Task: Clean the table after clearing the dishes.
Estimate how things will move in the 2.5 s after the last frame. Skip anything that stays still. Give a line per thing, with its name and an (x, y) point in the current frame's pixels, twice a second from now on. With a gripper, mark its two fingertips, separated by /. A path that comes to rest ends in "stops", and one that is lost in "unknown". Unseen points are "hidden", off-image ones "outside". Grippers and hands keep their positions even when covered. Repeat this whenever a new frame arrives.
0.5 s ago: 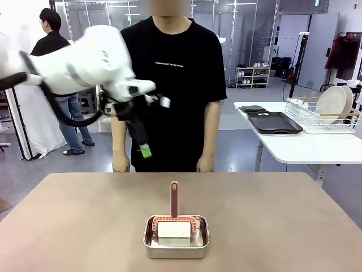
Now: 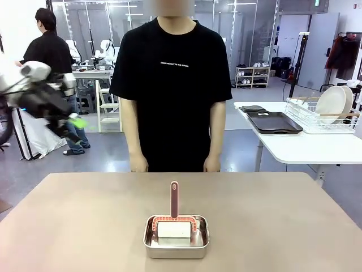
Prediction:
robot's left gripper: (82, 128)/(78, 141) (17, 134)/(27, 155) outside outside stops

